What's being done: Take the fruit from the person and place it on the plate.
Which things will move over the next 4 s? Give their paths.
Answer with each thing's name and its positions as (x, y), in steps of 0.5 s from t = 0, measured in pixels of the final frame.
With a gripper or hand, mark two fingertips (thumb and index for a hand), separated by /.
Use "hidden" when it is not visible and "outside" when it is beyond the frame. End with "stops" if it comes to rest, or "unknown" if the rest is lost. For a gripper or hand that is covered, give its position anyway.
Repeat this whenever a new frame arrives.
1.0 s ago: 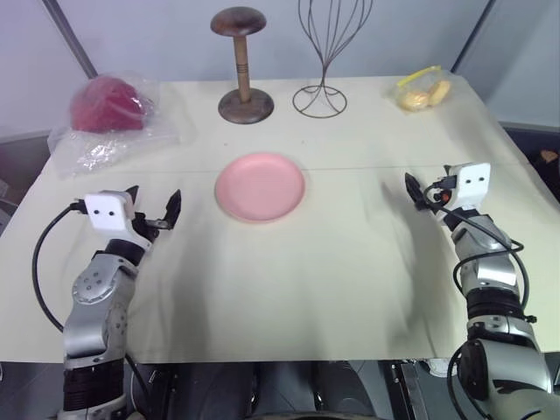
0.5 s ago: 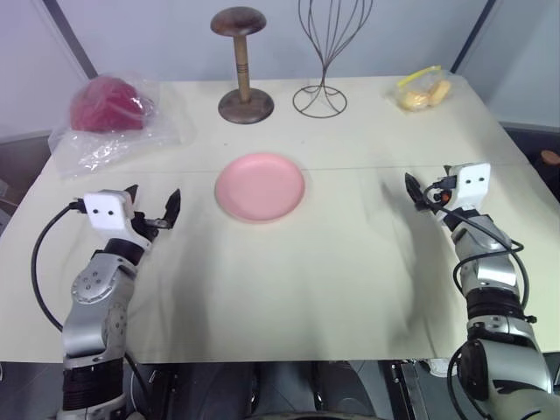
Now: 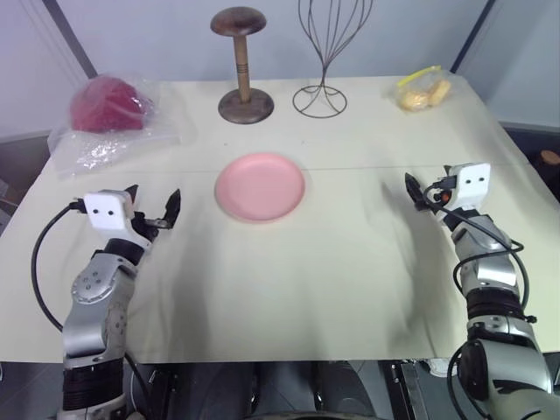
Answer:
orange-red toy strawberry: hidden hidden (379, 88) (371, 91) (380, 89) (388, 98) (389, 103) (347, 131) (293, 165)
left gripper: (137, 185)/(178, 188) (136, 184)/(178, 187) (136, 175)/(178, 181) (182, 171)/(212, 201) (193, 172)/(220, 204) (195, 177)/(225, 207) (194, 178)/(225, 207) (181, 186)/(214, 210) (165, 199)/(200, 217)
right gripper: (406, 172)/(444, 165) (405, 174)/(444, 166) (405, 174)/(444, 166) (391, 152)/(425, 141) (367, 116)/(396, 105) (353, 126)/(382, 115) (361, 117)/(387, 108) (324, 144)/(344, 135) (276, 178)/(292, 168)
human hand on the right: outside outside (398, 81)/(362, 81) (389, 78)/(351, 84) (398, 71)/(359, 85) (403, 74)/(367, 94) (405, 80)/(368, 101) outside outside

